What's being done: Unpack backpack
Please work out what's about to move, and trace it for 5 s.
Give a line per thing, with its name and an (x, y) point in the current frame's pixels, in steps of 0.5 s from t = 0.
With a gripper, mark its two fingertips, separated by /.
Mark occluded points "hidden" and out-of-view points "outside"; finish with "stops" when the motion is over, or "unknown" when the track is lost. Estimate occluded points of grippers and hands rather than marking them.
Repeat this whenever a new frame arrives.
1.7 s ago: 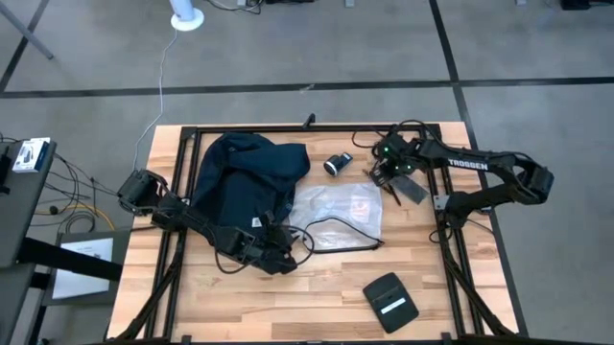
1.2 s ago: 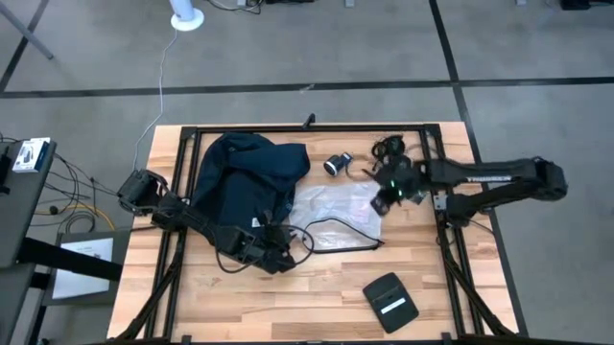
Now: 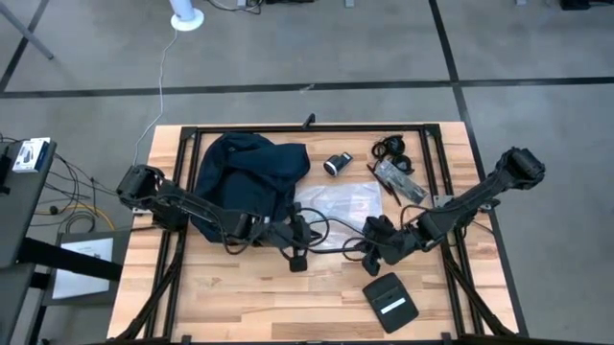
white mesh zipper pouch: (335, 218) (336, 214) (339, 209) (342, 207) (342, 208) (337, 215) (338, 209) (340, 203) (342, 198) (342, 209) (342, 220)
small black cylindrical device: (338, 164) (338, 164) (338, 164) (337, 164) (337, 164) (337, 163) (334, 159) (331, 156) stops
left gripper: (322, 238)/(320, 234) (319, 240)/(317, 236) (314, 237)/(313, 234) (310, 232)/(309, 229) (304, 231)/(303, 227) (293, 236)/(292, 232) (295, 234)/(294, 230) (297, 232)/(296, 229) (299, 231)/(298, 227) (301, 230)/(300, 227) (304, 229)/(302, 226)
right gripper: (356, 246)/(364, 231) (359, 238)/(364, 230) (365, 232)/(367, 229) (362, 231)/(364, 227) (360, 228)/(362, 224) (351, 214)/(352, 210) (352, 207)/(353, 203) (353, 200)/(354, 196) (354, 195)/(355, 191) (352, 212)/(353, 208) (349, 229)/(350, 225)

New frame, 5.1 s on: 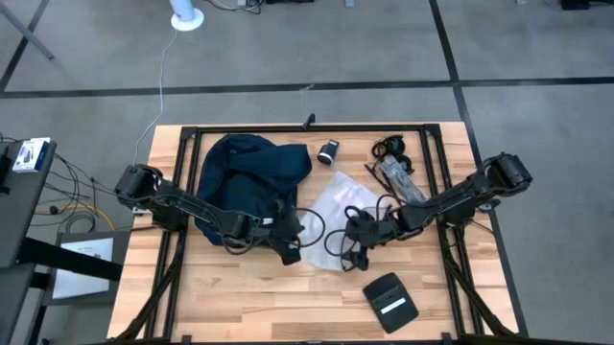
white mesh zipper pouch: (342, 221) (342, 221) (342, 221) (342, 221) (342, 221) (342, 221) (342, 221) (341, 221) (335, 220) (328, 220) (323, 223)
left gripper: (304, 229)/(302, 226) (308, 227)/(306, 225) (308, 227)/(306, 224) (309, 234)/(304, 221) (310, 241)/(302, 219) (309, 243)/(304, 220) (309, 242)/(307, 222) (306, 236)/(305, 227) (302, 234)/(301, 230) (299, 234)/(298, 231) (296, 237)/(295, 233)
right gripper: (349, 231)/(350, 227) (346, 233)/(348, 229) (348, 235)/(351, 225) (359, 233)/(361, 222) (368, 233)/(368, 220) (364, 237)/(366, 223) (361, 233)/(364, 225) (355, 227)/(357, 223) (349, 216)/(350, 212) (343, 207)/(344, 204) (334, 205)/(335, 201)

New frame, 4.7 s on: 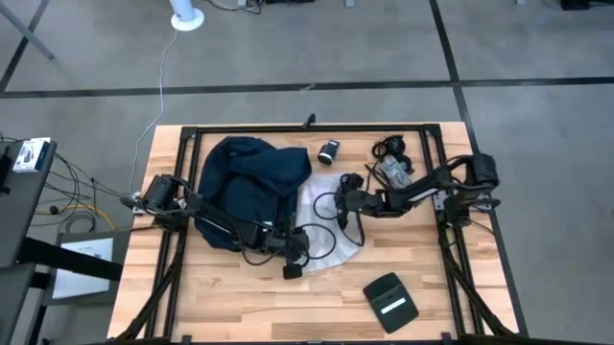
white mesh zipper pouch: (326, 220) (321, 225) (333, 232) (339, 235) (342, 237) (344, 238) (346, 240) (347, 241) (348, 242) (348, 242) (345, 233)
right gripper: (341, 205)/(342, 201) (330, 204)/(331, 200) (341, 223)/(342, 219) (356, 234)/(357, 230) (360, 239)/(362, 232) (361, 244)/(364, 233) (363, 248)/(366, 234) (368, 249)/(370, 233) (374, 250)/(374, 232) (376, 249)/(375, 230) (365, 241)/(366, 227)

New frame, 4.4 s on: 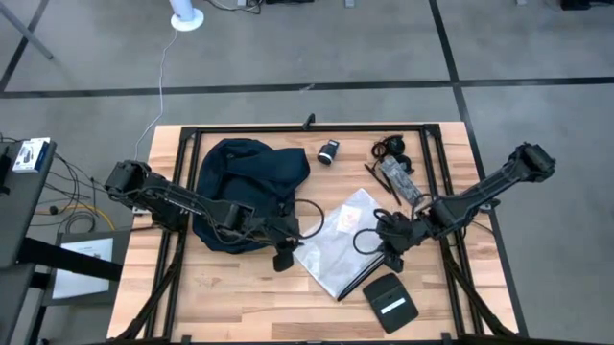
white mesh zipper pouch: (348, 243) (346, 235) (343, 226) (344, 223) (344, 222) (339, 220) (335, 217) (329, 219) (326, 222) (327, 228) (328, 234)
left gripper: (303, 244)/(301, 236) (305, 244)/(304, 236) (307, 244)/(306, 237) (310, 245)/(307, 235) (312, 247)/(307, 234) (312, 248)/(307, 234) (312, 248)/(307, 234) (298, 230)/(296, 217) (306, 214)/(300, 200) (306, 223)/(301, 209) (305, 231)/(302, 218)
right gripper: (378, 250)/(377, 231) (367, 242)/(368, 227) (356, 234)/(359, 224) (358, 233)/(361, 225) (361, 233)/(364, 225) (354, 226)/(356, 220) (347, 220)/(349, 217) (346, 232)/(348, 228) (346, 234)/(348, 230) (346, 230)/(348, 226) (346, 226)/(348, 222)

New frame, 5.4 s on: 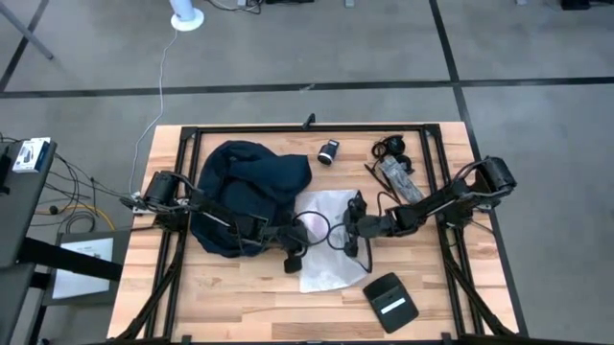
white mesh zipper pouch: (329, 239) (328, 239) (327, 240) (327, 237) (326, 236) (324, 237) (323, 237) (321, 237) (318, 241) (313, 250) (314, 256)
left gripper: (305, 238)/(303, 225) (301, 240)/(299, 231) (296, 241)/(296, 238) (297, 241)/(296, 237) (301, 240)/(297, 232) (304, 233)/(298, 216) (306, 218)/(301, 199) (307, 213)/(301, 194) (303, 212)/(297, 195) (300, 215)/(296, 206) (299, 219)/(297, 215)
right gripper: (346, 222)/(347, 218) (346, 223)/(347, 218) (346, 224)/(347, 217) (346, 224)/(347, 217) (344, 222)/(345, 218) (344, 232)/(345, 228) (346, 237)/(347, 233) (347, 239)/(348, 235) (347, 242)/(348, 238) (340, 243)/(341, 240) (335, 243)/(336, 239)

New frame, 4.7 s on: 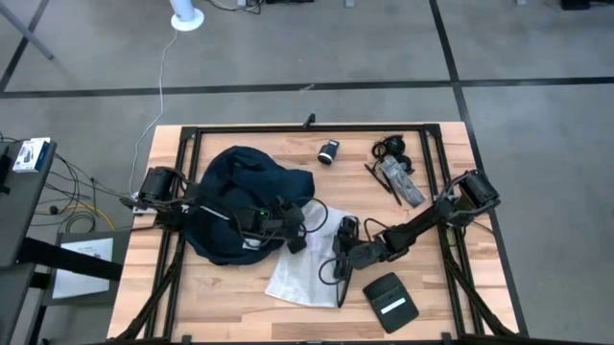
white mesh zipper pouch: (310, 255) (316, 256) (322, 258) (329, 261) (325, 265) (326, 264) (330, 260) (333, 260) (331, 263) (328, 267) (328, 267)
left gripper: (299, 217)/(296, 213) (299, 220)/(297, 217) (299, 224)/(297, 220) stops
right gripper: (336, 243)/(337, 240) (334, 243)/(335, 239) (332, 243)/(334, 239) (335, 241)/(337, 234) (333, 242)/(334, 232) (331, 236)/(332, 227) (327, 230)/(329, 224) (323, 224)/(323, 221) (320, 224)/(321, 220) (324, 232)/(325, 227) (332, 238)/(332, 230)

